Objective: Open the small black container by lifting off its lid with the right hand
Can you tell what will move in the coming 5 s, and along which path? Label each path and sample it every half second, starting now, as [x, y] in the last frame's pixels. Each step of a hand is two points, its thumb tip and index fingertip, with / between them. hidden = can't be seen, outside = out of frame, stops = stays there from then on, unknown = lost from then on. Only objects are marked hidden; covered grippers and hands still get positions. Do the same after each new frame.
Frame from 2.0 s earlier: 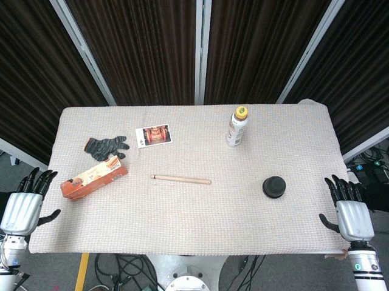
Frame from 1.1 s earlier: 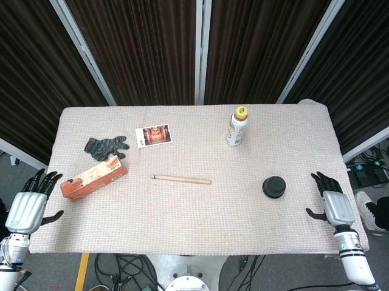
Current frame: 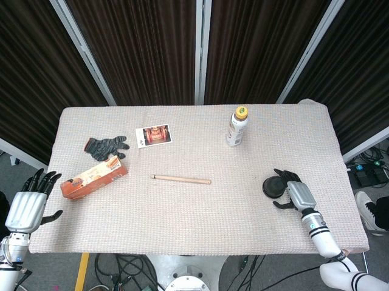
black round container lid: [275, 186] [274, 186] [274, 186] [274, 186] [274, 185] [275, 184] [271, 179] [266, 172] [265, 183] [268, 179] [260, 189]
black round container base: [274, 188] [273, 188] [273, 188] [273, 188] [272, 186] [274, 185] [270, 180] [265, 173] [265, 184] [267, 179] [259, 190]
right robot hand: [274, 202]/[274, 169] [272, 199]/[274, 174] [272, 198]/[274, 175] [272, 198]/[275, 175] [272, 196]/[275, 174] [273, 195]/[273, 172] [269, 191]/[270, 167] [263, 187]/[264, 158] [264, 195]/[263, 169] [263, 194]/[265, 162] [259, 202]/[257, 177]

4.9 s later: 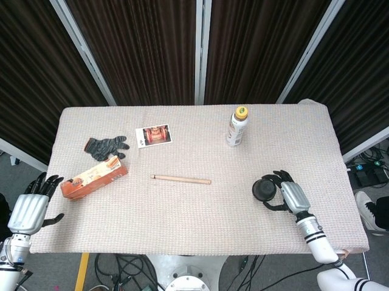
black round container lid: [264, 190] [241, 188] [267, 178] [268, 182] [234, 190] [237, 183] [213, 186] [243, 183] [250, 183] [250, 185] [251, 186]
black round container base: [263, 190] [241, 189] [266, 179] [267, 183] [233, 190] [237, 183] [213, 187] [242, 184] [249, 184] [250, 186] [250, 188]
left robot hand: [64, 214]/[63, 178] [62, 214]/[61, 178] [66, 213]/[65, 178] [66, 214]/[65, 178] [64, 213]/[63, 177] [62, 213]/[61, 177] [60, 212]/[58, 176] [57, 213]/[55, 177] [55, 214]/[53, 178] stops
right robot hand: [264, 202]/[262, 177] [242, 201]/[239, 175] [265, 192]/[265, 165] [267, 195]/[266, 169] [235, 202]/[230, 177] [238, 195]/[235, 170] [215, 198]/[209, 173] [243, 195]/[240, 170] [249, 194]/[248, 171] [250, 197]/[248, 173] [251, 199]/[251, 166]

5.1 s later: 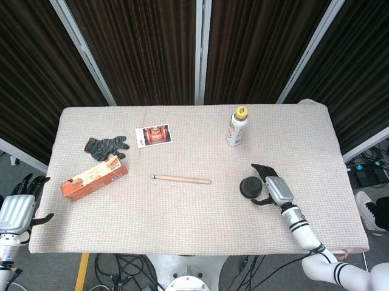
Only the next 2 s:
black round container lid: [251, 187] [251, 187] [251, 184] [260, 178] [286, 179]
right robot hand: [252, 199]/[252, 164] [250, 197]/[250, 174] [249, 194]/[250, 173] [260, 188]/[261, 165] [284, 187]/[289, 167]

